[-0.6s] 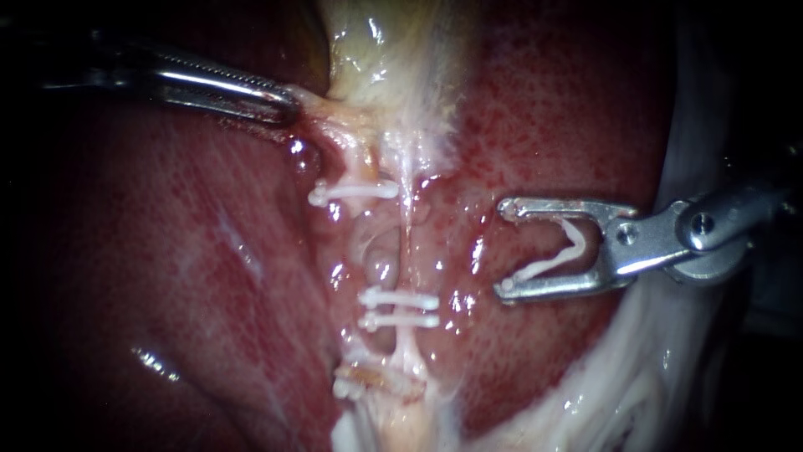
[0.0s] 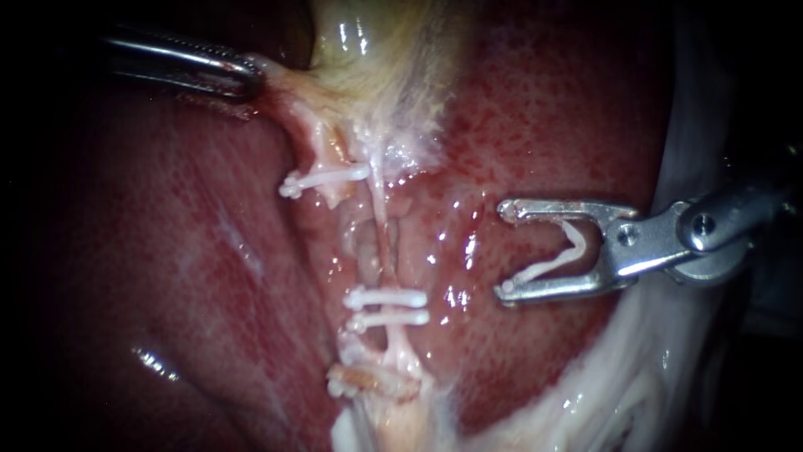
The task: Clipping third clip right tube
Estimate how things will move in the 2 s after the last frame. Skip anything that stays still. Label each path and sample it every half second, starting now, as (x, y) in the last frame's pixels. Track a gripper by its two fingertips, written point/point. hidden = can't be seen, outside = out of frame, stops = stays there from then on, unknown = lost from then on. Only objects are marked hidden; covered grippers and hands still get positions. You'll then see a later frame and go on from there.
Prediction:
white surgical clip: (550, 250) (481, 252) (408, 248) (388, 247) (381, 247)
right gripper: (499, 208)/(497, 294) (436, 216)/(428, 289) (366, 218)/(359, 281) (341, 226)/(338, 274) (329, 236)/(330, 269)

